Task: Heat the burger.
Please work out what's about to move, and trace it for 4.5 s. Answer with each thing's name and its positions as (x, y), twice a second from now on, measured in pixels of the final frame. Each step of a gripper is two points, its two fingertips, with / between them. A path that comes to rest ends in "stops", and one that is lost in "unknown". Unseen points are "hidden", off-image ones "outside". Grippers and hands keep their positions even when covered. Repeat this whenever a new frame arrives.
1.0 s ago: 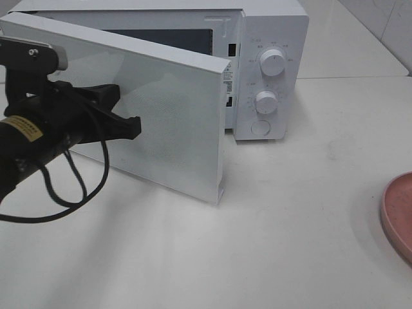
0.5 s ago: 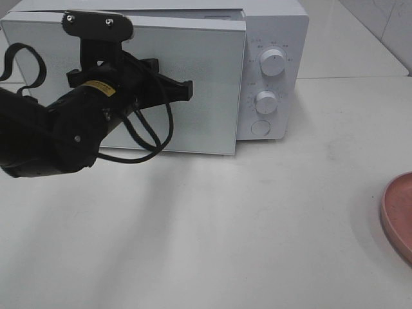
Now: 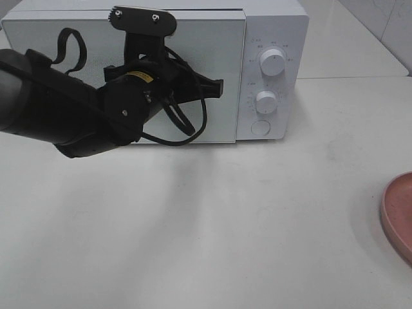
black robot gripper: (220, 88)/(186, 67) (222, 85)/(189, 66) (225, 129)/(199, 107) (219, 185)/(211, 153) (104, 167)/(95, 142) (12, 153)/(3, 134) outside outside outside outside

